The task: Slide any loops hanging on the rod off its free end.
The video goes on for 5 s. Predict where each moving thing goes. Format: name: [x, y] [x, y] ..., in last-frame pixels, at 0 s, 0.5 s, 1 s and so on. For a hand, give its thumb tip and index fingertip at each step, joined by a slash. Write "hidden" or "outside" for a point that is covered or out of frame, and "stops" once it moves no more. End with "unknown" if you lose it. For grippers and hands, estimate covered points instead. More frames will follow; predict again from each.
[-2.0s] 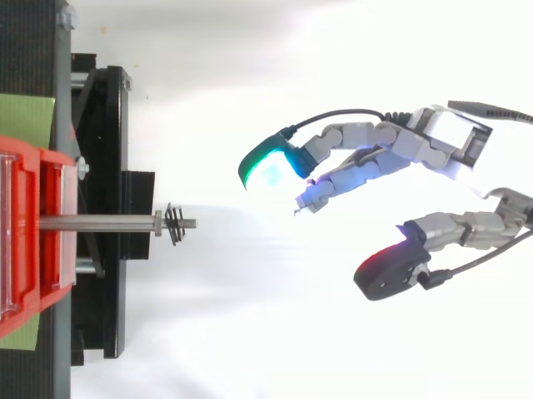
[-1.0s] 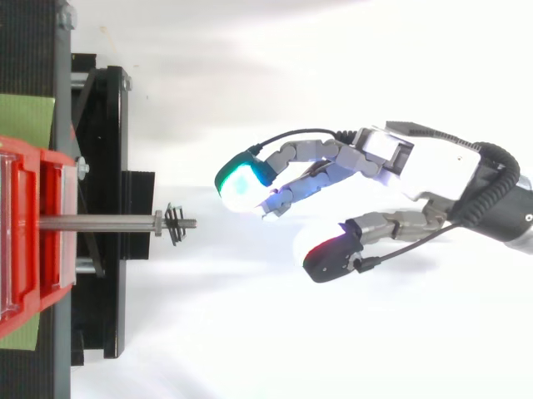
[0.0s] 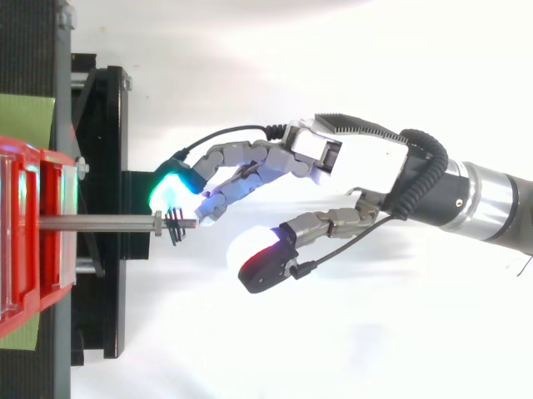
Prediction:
robot hand with glowing fingertips: [235, 273]/[164, 221] [212, 284]/[148, 240] [195, 278]/[130, 234] [191, 281]/[130, 241] [188, 283]/[130, 247] [184, 281]/[133, 250] [182, 275]/[136, 247] [181, 272]/[136, 245] [186, 272]/[141, 246] [191, 270]/[145, 247] [188, 264]/[142, 241]

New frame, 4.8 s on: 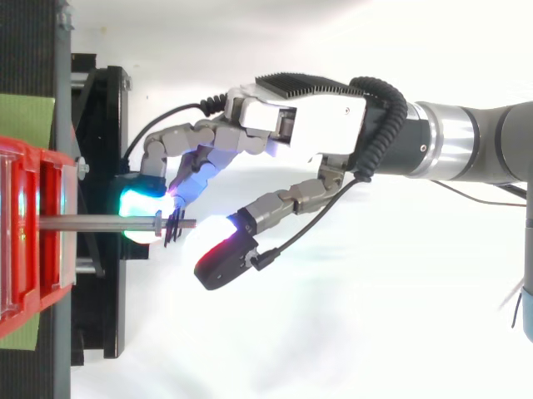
black rubber band: [171, 228] [171, 225] [170, 223] [170, 223] [169, 222] [167, 219] [174, 219] [185, 220] [196, 216] [240, 190] [279, 167]
black rubber band: [176, 225] [176, 222] [175, 220] [175, 220] [174, 219] [172, 216] [178, 217] [189, 217] [199, 213] [243, 188] [281, 167]
black rubber band: [181, 223] [180, 220] [180, 218] [180, 218] [179, 216] [177, 213] [182, 214] [192, 215] [201, 212] [245, 188] [282, 168]
robot hand with glowing fingertips: [189, 266]/[142, 243] [186, 261]/[143, 239] [184, 256]/[147, 235] [182, 249]/[152, 235] [181, 244]/[154, 242] [181, 243]/[155, 248] [187, 239]/[164, 249] [198, 234]/[179, 244] [210, 225]/[193, 237] [255, 203]/[238, 215] [289, 188]/[270, 197]

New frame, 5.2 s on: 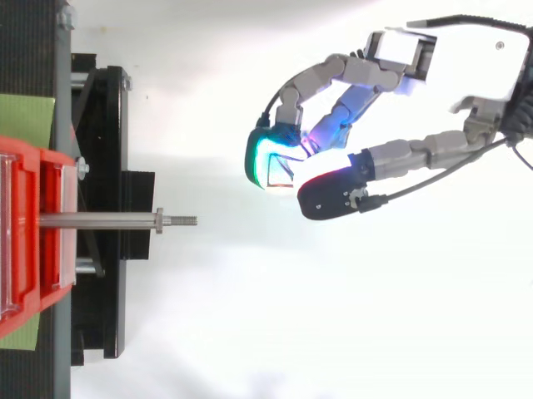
black rubber band: [287, 163] [277, 161] [276, 158] [272, 154] [270, 156] [292, 176] [296, 180] [280, 170] [279, 168] [281, 164] [277, 158]
black rubber band: [288, 164] [278, 164] [278, 161] [274, 159] [273, 162] [293, 180] [295, 187] [278, 181] [275, 180] stops
black rubber band: [290, 165] [276, 168] [275, 171] [274, 172] [274, 174] [291, 187] [293, 192] [276, 188] [273, 187] [273, 187] [272, 182]
robot hand with glowing fingertips: [295, 187]/[274, 194] [287, 191]/[267, 190] [283, 193]/[268, 194] [279, 180]/[269, 199] [273, 183]/[268, 201] [275, 209]/[266, 203] [274, 218]/[263, 206] [266, 211]/[260, 211] [265, 212]/[260, 209] [270, 219]/[261, 209] [267, 202]/[264, 209]

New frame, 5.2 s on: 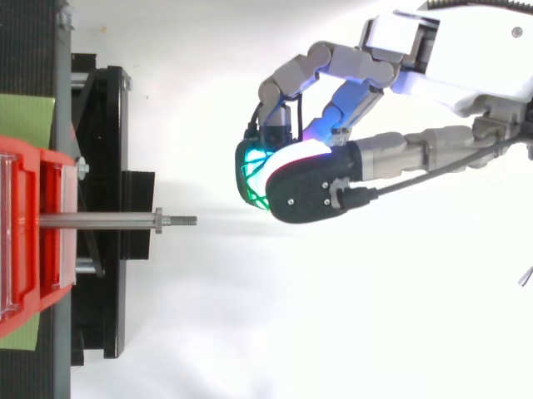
black rubber band: [274, 155] [281, 153] [284, 155] [284, 152] [290, 141] [294, 133] [292, 137] [286, 155] [269, 145] stops
black rubber band: [272, 174] [278, 178] [281, 181] [281, 175] [288, 159] [291, 152] [289, 152] [289, 154] [295, 151] [297, 153] [300, 158]
black rubber band: [272, 179] [277, 182] [281, 186] [281, 178] [289, 162] [292, 153] [290, 154] [290, 155] [297, 153] [300, 156] [303, 159]
robot hand with glowing fingertips: [262, 188]/[266, 209] [273, 221]/[261, 208] [279, 234]/[259, 209] [277, 223]/[260, 203] [280, 200]/[269, 187] [281, 187]/[274, 178] [277, 174]/[274, 177] [272, 152]/[277, 177] [275, 173]/[284, 178] [284, 197]/[284, 182] [286, 200]/[285, 183]

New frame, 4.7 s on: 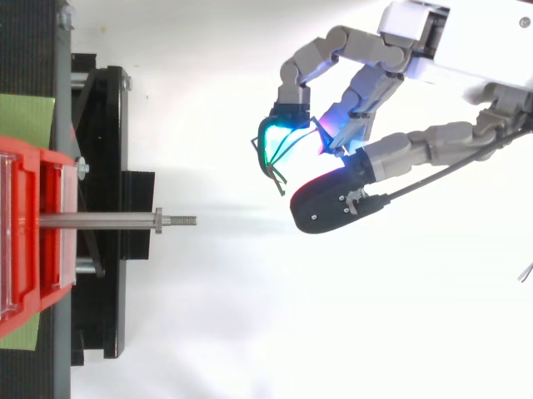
black rubber band: [298, 154] [301, 160] [302, 164] [301, 165] [300, 167] [284, 157] [269, 144] [270, 140] hidden [270, 140] [270, 140]
black rubber band: [301, 157] [304, 160] [305, 162] [304, 163] [304, 164] [304, 165] [304, 165] [302, 165] [303, 165] [306, 172] [310, 182]
robot hand with glowing fingertips: [286, 199]/[285, 183] [287, 201]/[284, 183] [285, 197]/[283, 183] [279, 183]/[284, 183] [278, 177]/[284, 184] [279, 177]/[284, 184] [279, 178]/[284, 183] [276, 180]/[282, 184] [277, 191]/[278, 185] [279, 202]/[277, 192] [282, 210]/[282, 203]

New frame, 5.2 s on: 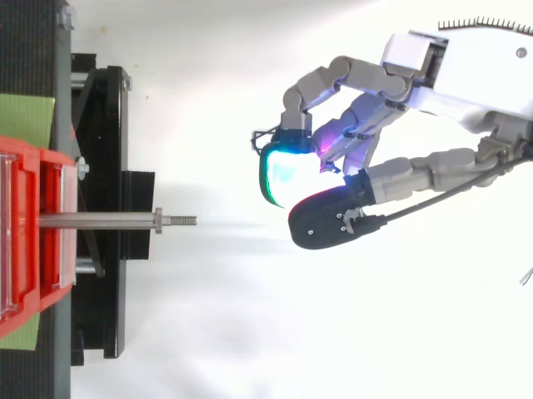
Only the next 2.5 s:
black rubber band: [312, 186] [312, 187] [308, 191] [304, 194] stops
robot hand with glowing fingertips: [284, 214]/[286, 208] [283, 214]/[287, 210] [278, 216]/[282, 214] [272, 217]/[277, 218] stops

